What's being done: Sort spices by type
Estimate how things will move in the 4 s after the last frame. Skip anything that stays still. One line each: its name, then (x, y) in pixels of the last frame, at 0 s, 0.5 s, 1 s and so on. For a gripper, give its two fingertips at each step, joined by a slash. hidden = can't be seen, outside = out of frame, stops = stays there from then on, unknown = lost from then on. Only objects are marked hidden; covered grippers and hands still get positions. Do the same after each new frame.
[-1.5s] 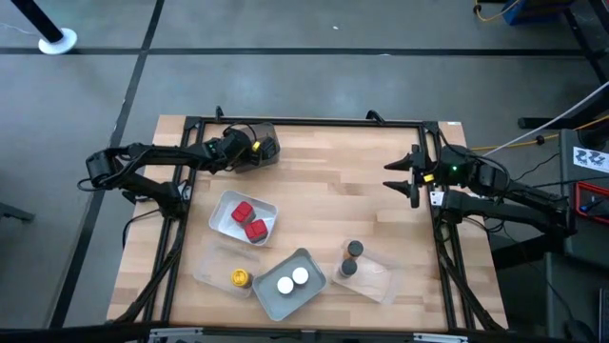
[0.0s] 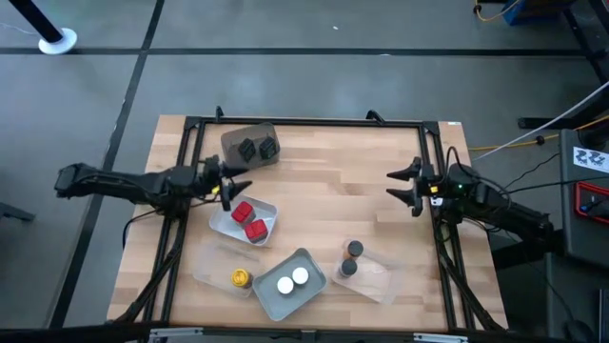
robot's left gripper: (249, 169)/(252, 180) (246, 174)/(249, 185) (239, 169)/(243, 180) (235, 165)/(240, 177) stops
robot's right gripper: (387, 189)/(388, 175) (385, 193)/(385, 180) (386, 195)/(385, 180) (384, 179)/(389, 167) stops

